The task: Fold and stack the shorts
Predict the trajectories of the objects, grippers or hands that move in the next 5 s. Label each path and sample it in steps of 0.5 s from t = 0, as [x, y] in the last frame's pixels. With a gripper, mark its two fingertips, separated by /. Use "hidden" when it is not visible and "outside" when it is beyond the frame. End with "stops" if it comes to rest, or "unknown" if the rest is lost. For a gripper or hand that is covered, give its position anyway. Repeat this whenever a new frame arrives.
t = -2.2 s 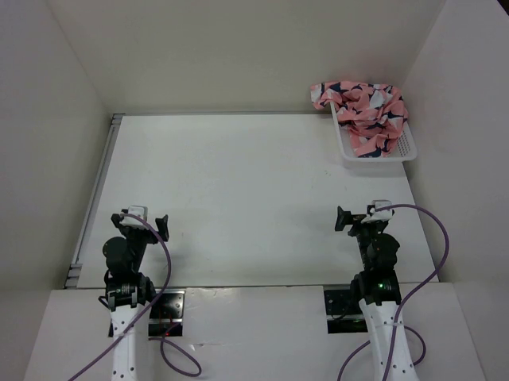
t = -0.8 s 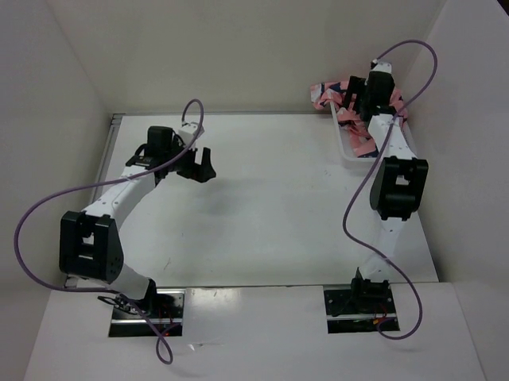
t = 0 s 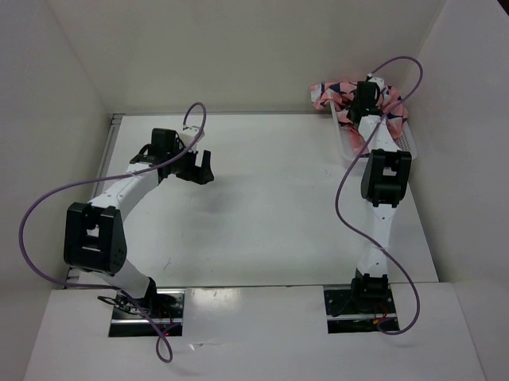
pink shark-print shorts: [367, 113] [360, 109] [300, 123] [252, 150] [238, 183] [238, 182] [237, 181] [237, 170] [239, 168] [243, 187] [244, 186]
robot's left gripper: [194, 171]/[213, 178] [184, 159]/[206, 167] [166, 158]/[191, 167] [159, 164]/[183, 171] [188, 219]/[207, 227] [196, 226]/[215, 238] [207, 232]/[207, 232] [160, 176]/[160, 176] [168, 202]/[183, 206] [170, 222]/[188, 226] [186, 215]/[186, 215]
robot's right gripper: [356, 115]/[356, 115] [366, 73]/[366, 73] [335, 0]/[335, 0] [264, 92]/[289, 88] [287, 186]/[301, 180] [276, 201]/[290, 199] [272, 206]/[272, 206] [294, 163]/[294, 163] [305, 176]/[305, 176] [308, 197]/[308, 197] [309, 201]/[309, 201]

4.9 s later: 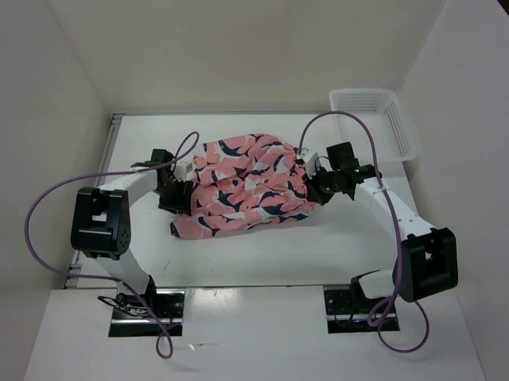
pink shark-print shorts: [244, 186] [243, 184] [241, 181] [242, 180] [244, 178] [234, 139] [217, 83] [243, 159] [249, 186] [251, 190] [251, 190]
robot's left gripper: [177, 213]/[190, 214] [188, 178]/[188, 178] [180, 174]/[194, 173] [161, 224]/[181, 225] [162, 214]/[184, 220] [179, 197]/[179, 197] [129, 79]/[129, 79] [165, 214]/[165, 214] [163, 232]/[177, 235] [176, 192]/[191, 194] [187, 191]/[201, 193]
robot's right gripper: [308, 198]/[308, 198] [309, 201]/[309, 201] [305, 197]/[305, 197] [303, 192]/[303, 192] [302, 187]/[302, 187] [299, 168]/[299, 168] [301, 70]/[301, 70] [306, 197]/[306, 197] [315, 206]/[315, 206] [333, 232]/[338, 209] [320, 220]/[322, 204]

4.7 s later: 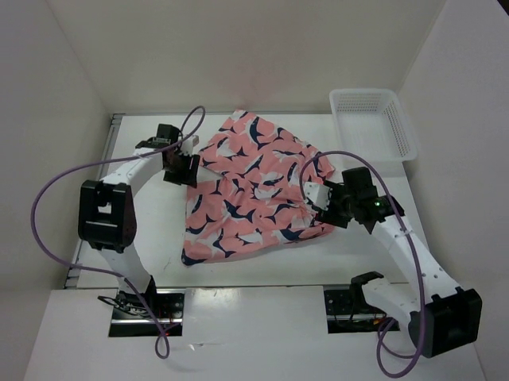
pink shark-print shorts: [251, 190] [251, 190] [250, 190] [249, 187] [250, 187] [251, 187] [250, 189] [250, 189] [250, 189] [250, 188] [244, 177]
robot's left gripper: [182, 184]/[197, 186] [193, 191]/[202, 193] [190, 173]/[190, 173] [186, 174]/[196, 176] [186, 209]/[198, 214] [187, 246]/[199, 254] [179, 250]/[191, 258] [176, 244]/[194, 260] [171, 252]/[184, 268] [180, 258]/[180, 258] [195, 210]/[195, 210]
robot's right gripper: [330, 217]/[335, 198] [312, 236]/[312, 220] [314, 240]/[314, 240] [312, 239]/[311, 228] [286, 196]/[290, 190] [295, 211]/[297, 208] [294, 201]/[298, 195] [300, 203]/[305, 184] [320, 242]/[318, 219] [318, 237]/[318, 237] [282, 200]/[282, 200]

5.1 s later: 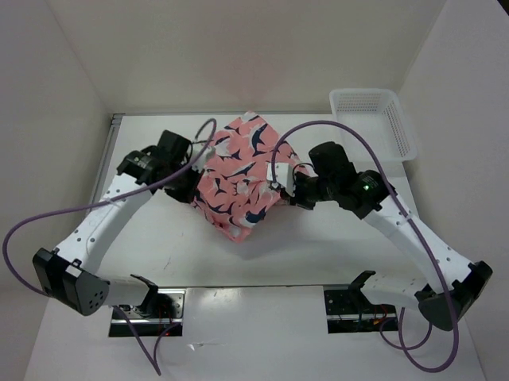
pink shark-print shorts: [243, 175] [246, 167] [255, 164] [261, 169] [260, 169] [259, 169] [252, 180] [247, 192] [247, 197] [247, 197] [247, 193]
robot's left gripper: [193, 199]/[193, 199] [193, 95]/[193, 95] [240, 101]/[240, 101] [220, 99]/[241, 106] [176, 121]/[196, 123] [195, 148]/[211, 149] [197, 172]/[197, 172] [185, 216]/[185, 216] [181, 221]/[199, 214] [181, 168]/[200, 167] [196, 163]/[207, 164]
robot's right gripper: [283, 199]/[283, 199] [303, 193]/[303, 193] [313, 190]/[313, 190] [317, 179]/[335, 172] [285, 189]/[293, 181] [285, 194]/[293, 186] [287, 191]/[294, 183] [295, 177]/[305, 172] [306, 197]/[325, 203] [307, 209]/[326, 216] [311, 179]/[322, 180]

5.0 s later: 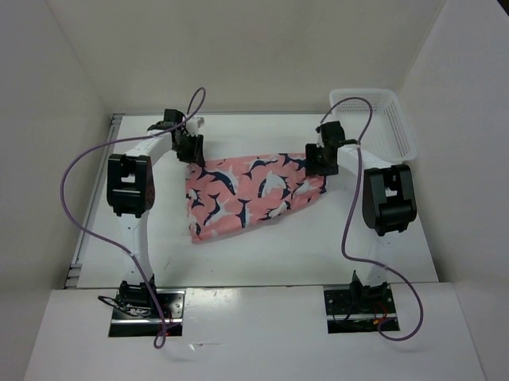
robot's left gripper: [198, 163]/[205, 164] [195, 170]/[195, 170] [195, 173]/[196, 173] [194, 174]/[195, 174] [194, 175]/[195, 175] [189, 176]/[190, 176] [186, 176]/[189, 176] [169, 167]/[179, 167] [192, 196]/[201, 194] [213, 180]/[215, 180] [213, 174]/[213, 174]
robot's right gripper: [307, 174]/[323, 174] [319, 166]/[339, 173] [307, 175]/[319, 186] [317, 184]/[326, 191] [313, 181]/[327, 185] [307, 185]/[322, 187] [311, 182]/[311, 182] [319, 161]/[319, 161] [314, 157]/[315, 157] [279, 155]/[279, 154] [242, 178]/[242, 178]

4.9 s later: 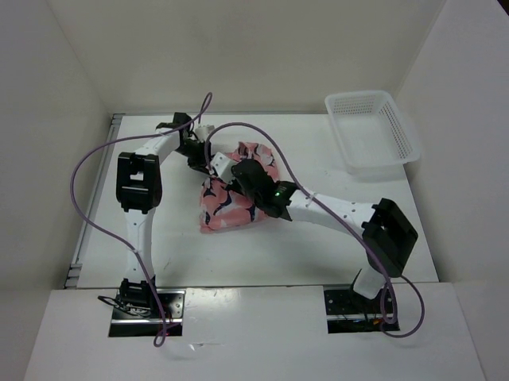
pink shark-print shorts: [239, 188] [240, 189] [254, 178] [249, 178] [246, 182] [245, 183] [243, 185] [237, 188] [231, 191] [228, 193] [225, 198]
robot's left gripper: [213, 174]/[214, 174] [211, 173]/[211, 173] [209, 173]/[209, 173] [202, 172]/[202, 172] [197, 173]/[204, 174] [190, 143]/[205, 146] [191, 172]/[204, 172] [208, 174]/[208, 174] [210, 174]/[210, 174] [210, 174]/[210, 174] [198, 167]/[208, 166]
robot's right gripper: [244, 176]/[244, 175] [243, 171]/[244, 171] [309, 145]/[310, 145] [324, 153]/[325, 153] [306, 160]/[307, 160] [305, 159]/[306, 159] [295, 158]/[295, 158] [255, 167]/[256, 167] [227, 186]/[227, 185] [213, 212]/[217, 192] [219, 186]/[225, 174]

